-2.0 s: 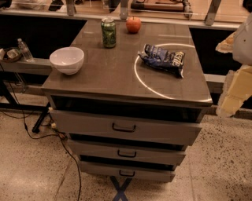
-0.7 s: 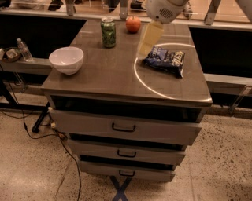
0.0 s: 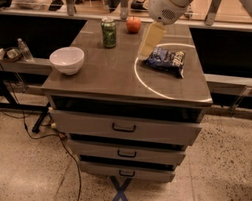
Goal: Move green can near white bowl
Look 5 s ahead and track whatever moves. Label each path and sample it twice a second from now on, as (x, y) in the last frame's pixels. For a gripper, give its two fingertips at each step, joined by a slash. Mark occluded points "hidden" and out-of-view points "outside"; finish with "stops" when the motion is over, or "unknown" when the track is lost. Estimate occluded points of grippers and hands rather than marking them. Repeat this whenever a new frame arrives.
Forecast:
green soda can: (109, 33) (109, 33) (109, 33) (109, 33) (109, 33) (109, 33) (106, 33) (101, 32) (96, 38) (89, 45) (86, 48)
robot gripper with yellow fingers: (142, 58)/(144, 8) (129, 51)/(134, 10) (118, 46)/(123, 12) (107, 44)/(114, 15) (99, 42)/(108, 18) (98, 39)/(104, 21) (98, 34)/(100, 26) (94, 33)/(95, 25) (89, 40)/(91, 31) (83, 49)/(85, 37) (80, 53)/(82, 40)

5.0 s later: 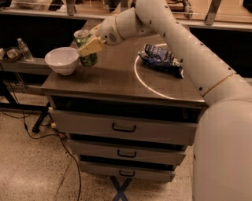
green soda can: (86, 48) (88, 47) (96, 52) (116, 53) (117, 51) (117, 50) (117, 50) (117, 51) (116, 49) (109, 51) (107, 51)
robot gripper with yellow fingers: (80, 53)/(82, 40) (80, 53)/(85, 35) (83, 60)/(94, 27) (89, 60)/(101, 26) (94, 59)/(108, 26) (100, 58)/(115, 25) (106, 55)/(121, 25) (111, 60)/(125, 31) (113, 66)/(125, 38) (104, 66)/(116, 36) (95, 67)/(107, 37)

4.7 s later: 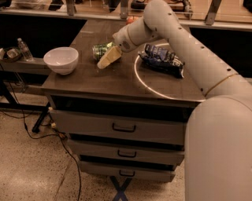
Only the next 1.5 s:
robot gripper with yellow fingers: (101, 66)/(113, 36) (93, 68)/(104, 37) (93, 64)/(105, 33) (113, 46)/(126, 13)

